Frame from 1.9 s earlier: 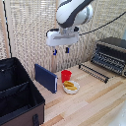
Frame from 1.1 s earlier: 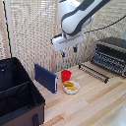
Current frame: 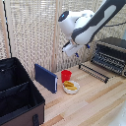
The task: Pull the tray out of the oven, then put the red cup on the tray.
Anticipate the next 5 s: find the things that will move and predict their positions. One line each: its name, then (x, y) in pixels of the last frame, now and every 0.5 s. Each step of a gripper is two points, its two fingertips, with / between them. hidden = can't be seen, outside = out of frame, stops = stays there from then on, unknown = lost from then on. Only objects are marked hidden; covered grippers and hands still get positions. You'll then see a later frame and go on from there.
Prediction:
gripper: (87, 48)/(78, 55) (90, 46)/(82, 54) (90, 44)/(82, 53) (90, 45)/(84, 54) (94, 45)/(89, 54) (99, 46)/(94, 55) (104, 48)/(99, 57) (110, 51)/(105, 59) (114, 54)/(108, 62) (114, 57)/(109, 64) (114, 57)/(109, 65)

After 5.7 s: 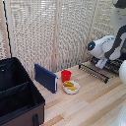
dark ribbed oven tray: (115, 56) (115, 56) (111, 58) (110, 58) (109, 58) stops
gripper: (113, 59)/(111, 61) (110, 60)/(109, 61) (104, 63)/(104, 63) (102, 64)/(101, 65) (103, 63)/(98, 69) (105, 58)/(98, 65) (105, 57)/(97, 64) (102, 59)/(92, 65) (98, 60)/(88, 63) (95, 58)/(84, 61) (89, 61)/(78, 63)

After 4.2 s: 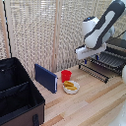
red cup: (66, 76) (66, 76) (66, 76) (66, 76) (66, 76) (66, 76) (66, 76) (67, 76) (69, 75) (70, 69) (74, 56)
gripper: (97, 59)/(87, 62) (92, 59)/(82, 62) (87, 63)/(76, 63) (81, 66)/(71, 64) (80, 66)/(69, 65) (78, 68)/(68, 67) (79, 73)/(69, 72) (79, 77)/(69, 76) (77, 79)/(72, 79) (75, 73)/(74, 73) (78, 58)/(78, 58)

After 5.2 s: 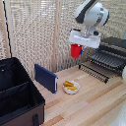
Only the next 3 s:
red cup: (76, 51) (84, 47) (92, 45) (98, 47) (103, 48) (105, 49) (106, 50)
gripper: (81, 53)/(80, 53) (89, 48)/(88, 48) (96, 48)/(96, 48) (103, 50)/(103, 50) (110, 52)/(109, 51) (111, 53)/(111, 53) (111, 53)/(111, 53)

